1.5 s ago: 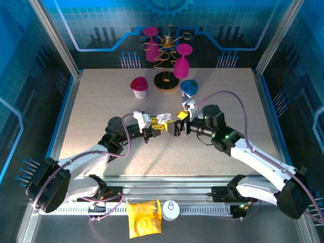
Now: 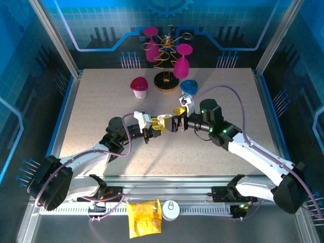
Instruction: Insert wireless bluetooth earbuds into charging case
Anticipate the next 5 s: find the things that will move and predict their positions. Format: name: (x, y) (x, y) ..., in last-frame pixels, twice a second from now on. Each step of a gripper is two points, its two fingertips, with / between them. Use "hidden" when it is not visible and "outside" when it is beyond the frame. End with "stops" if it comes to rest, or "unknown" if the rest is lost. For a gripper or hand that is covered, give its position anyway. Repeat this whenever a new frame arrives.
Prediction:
white earbud charging case: (164, 120) (165, 121) (165, 123) (165, 124) (165, 126) (165, 127) (174, 123) (178, 127) stops
robot's left gripper: (165, 122)/(166, 126) (165, 123)/(167, 126) (166, 124)/(167, 128) (166, 124)/(167, 128) (167, 128)/(167, 132) (167, 128)/(167, 132) (160, 118)/(166, 137) (155, 125)/(163, 143) (152, 124)/(161, 141) (118, 113)/(135, 120) (109, 113)/(126, 116)
robot's right gripper: (164, 117)/(175, 111) (166, 107)/(177, 103) (167, 113)/(180, 111) (172, 121)/(181, 113) (171, 128)/(173, 121) (170, 128)/(170, 126) (177, 120)/(178, 119) (182, 125)/(183, 126) (179, 123)/(187, 127) (201, 106)/(218, 106) (211, 116)/(228, 115)

